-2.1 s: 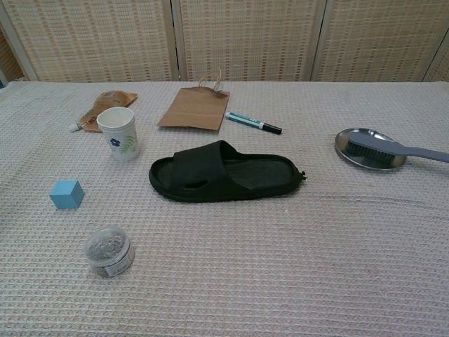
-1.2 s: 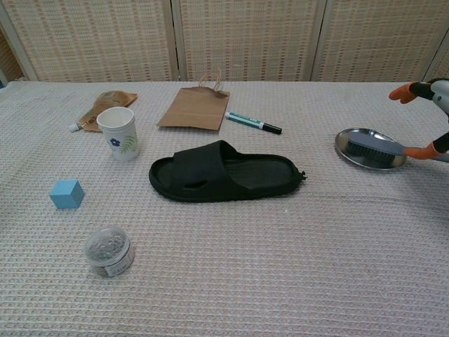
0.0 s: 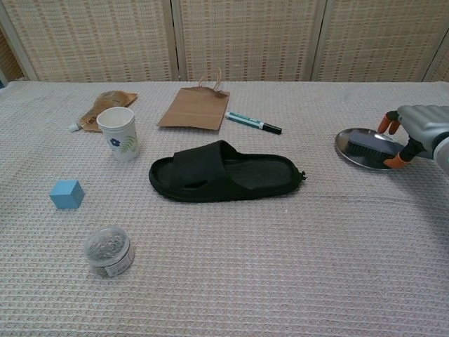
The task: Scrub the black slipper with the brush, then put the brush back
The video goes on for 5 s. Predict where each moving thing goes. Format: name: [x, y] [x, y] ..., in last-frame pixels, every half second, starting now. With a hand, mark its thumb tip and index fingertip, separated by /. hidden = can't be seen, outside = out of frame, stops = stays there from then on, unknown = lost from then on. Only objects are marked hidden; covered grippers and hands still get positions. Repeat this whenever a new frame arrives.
grey long-handled brush: [395, 149] [395, 151] [395, 151] [392, 152] [388, 150] [379, 143] [343, 133] [325, 130] [327, 134] [326, 140] [320, 147]
left robot hand: outside outside outside outside outside outside [1, 190]/[57, 133] [62, 194]/[114, 143] [164, 201]/[210, 158] [183, 206]/[223, 168] [188, 210]/[228, 171]
right robot hand: [384, 162]/[379, 132] [381, 165]/[374, 138] [381, 162]/[377, 140] [379, 160]/[375, 142] [375, 158]/[372, 141] [366, 152]/[364, 133] [332, 142]/[323, 123] [315, 140]/[303, 121] [317, 143]/[305, 126] [317, 149]/[303, 132] [314, 158]/[300, 142]

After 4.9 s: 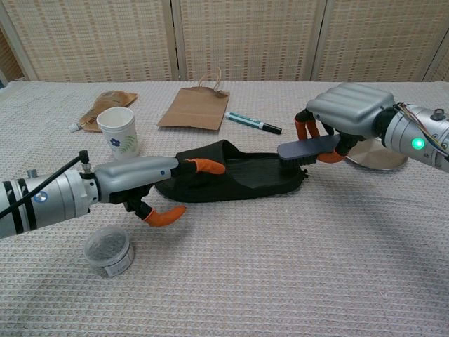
grey long-handled brush: [324, 146] [306, 152] [313, 150] [309, 154] [298, 162] [303, 162] [304, 158] [324, 132] [375, 120] [397, 144] [394, 150]
black slipper: [228, 173] [241, 179] [242, 180] [244, 180] [245, 180] stops
left robot hand: [184, 208]/[224, 170] [202, 218]/[243, 178] [203, 220]/[244, 180] [206, 221]/[246, 181] [207, 220]/[247, 180] [209, 222]/[250, 181] [211, 219]/[252, 177] [196, 198]/[238, 153] [124, 181]/[163, 125] [59, 190]/[92, 132] [66, 191]/[98, 136]
right robot hand: [318, 157]/[303, 140] [300, 165]/[286, 150] [308, 162]/[293, 147] [305, 166]/[289, 150] [294, 174]/[278, 158] [298, 173]/[282, 157] [299, 168]/[283, 152] [319, 141]/[304, 123] [368, 129]/[355, 112] [388, 151]/[377, 134] [384, 158]/[368, 135]

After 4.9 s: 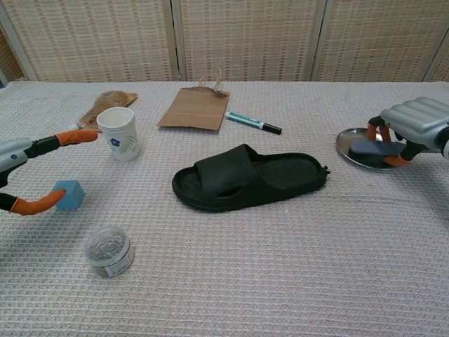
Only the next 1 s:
right robot hand: [384, 159]/[371, 140] [385, 151]/[356, 114] outside

